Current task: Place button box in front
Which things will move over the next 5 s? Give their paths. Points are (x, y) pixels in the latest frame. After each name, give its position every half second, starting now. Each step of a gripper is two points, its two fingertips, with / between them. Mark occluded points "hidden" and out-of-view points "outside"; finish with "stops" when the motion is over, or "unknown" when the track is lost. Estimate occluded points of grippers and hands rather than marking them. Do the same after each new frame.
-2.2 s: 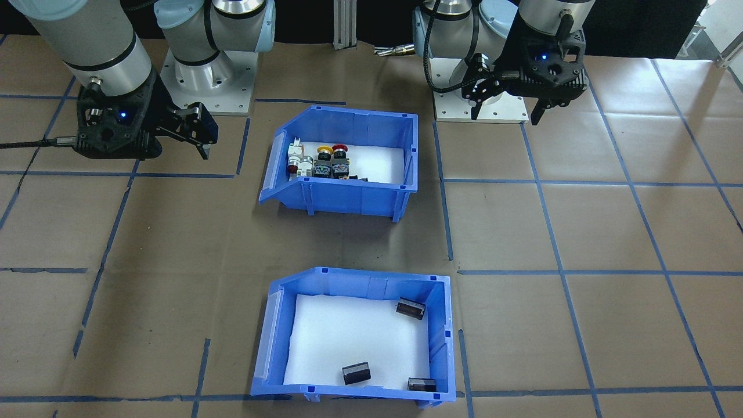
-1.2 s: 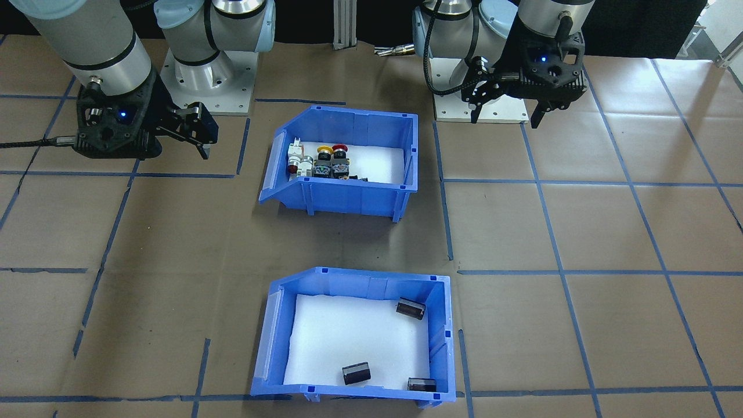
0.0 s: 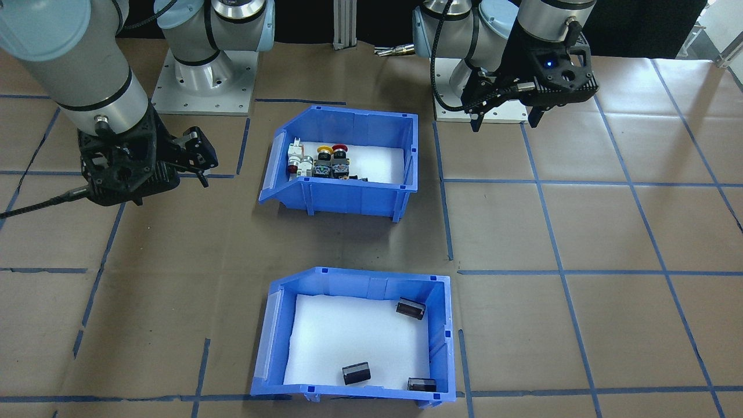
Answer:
blue bin with black cylinders: (355, 334) (355, 334) (355, 334) (355, 334) (355, 334) (355, 334) (356, 334) (356, 333) (327, 343) (266, 344) (195, 329)
left gripper: (206, 186)/(144, 193) (244, 255)/(220, 245) (283, 325)/(297, 298) (332, 331)/(344, 300) (383, 323)/(384, 290) (388, 317)/(388, 286) (387, 310)/(387, 286) (387, 302)/(387, 289) (361, 307)/(361, 299) (294, 304)/(295, 297) (203, 286)/(205, 279)
right gripper: (475, 130)/(533, 127) (452, 123)/(506, 115) (429, 116)/(479, 104) (409, 111)/(448, 98) (389, 106)/(417, 93) (379, 109)/(397, 94) (374, 113)/(387, 96) (372, 117)/(382, 99) (366, 121)/(374, 105) (362, 123)/(368, 111) (361, 124)/(366, 114)

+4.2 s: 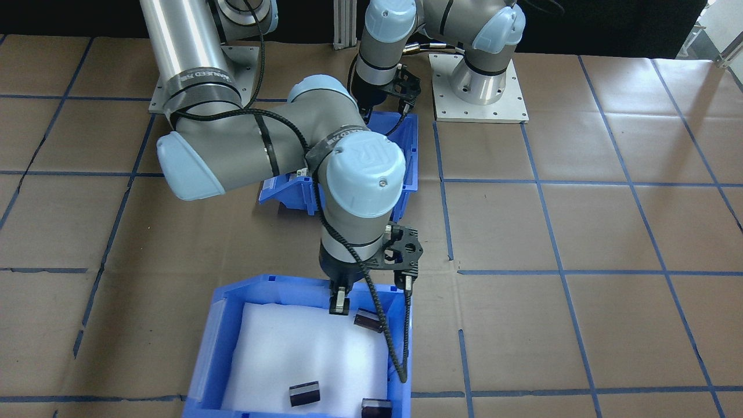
blue bin with push buttons: (342, 163) (346, 163) (349, 163) (352, 163) (363, 219) (374, 277) (375, 324) (346, 337) (317, 350) stops
blue bin with black cylinders: (302, 352) (231, 337) (159, 322) (88, 307) (100, 268) (113, 228) (131, 195) (165, 181) (199, 167) (227, 163) (253, 162)
left gripper: (339, 313)/(340, 305) (248, 295)/(250, 288) (157, 277)/(160, 270) (66, 259)/(70, 252) (90, 220)/(92, 214) (116, 181)/(116, 175) (144, 148)/(143, 142) (177, 136)/(176, 131) (210, 125)/(209, 119) (239, 122)/(238, 116) (266, 122)/(266, 116)
right gripper: (362, 123)/(369, 109) (361, 123)/(367, 112) (361, 124)/(365, 115) (360, 124)/(362, 118) (374, 180)/(376, 173) (388, 236)/(390, 229) (391, 283)/(393, 276) (359, 300)/(362, 292) (328, 317)/(331, 309) (338, 315)/(350, 302) (360, 309)/(383, 289)

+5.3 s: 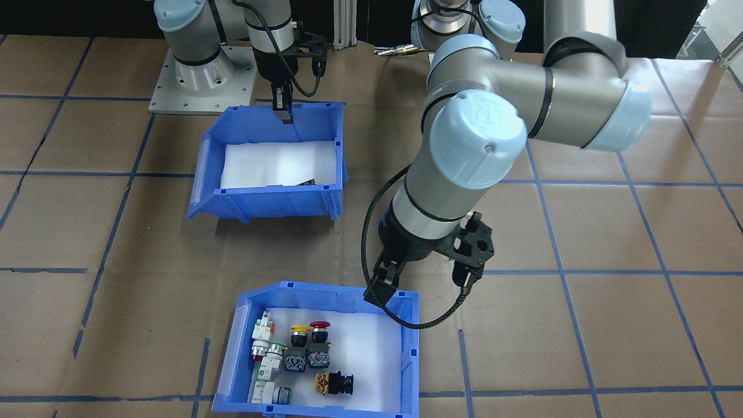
blue bin with black cylinders: (271, 161) (291, 169) (299, 173) (306, 178) stops
left gripper: (286, 122)/(286, 116) (309, 130)/(309, 125) (318, 136)/(318, 130) (326, 141)/(326, 135) (329, 146)/(329, 133) (298, 147)/(309, 127) (249, 147)/(277, 122) (199, 147)/(244, 117) (195, 152)/(208, 128) (198, 156)/(171, 142) (201, 160)/(139, 154)
right gripper: (375, 304)/(406, 280) (454, 245)/(513, 232) (457, 198)/(518, 194) (452, 152)/(511, 156) (446, 140)/(504, 147) (449, 140)/(506, 148) (458, 140)/(515, 148) (467, 139)/(525, 148) stops

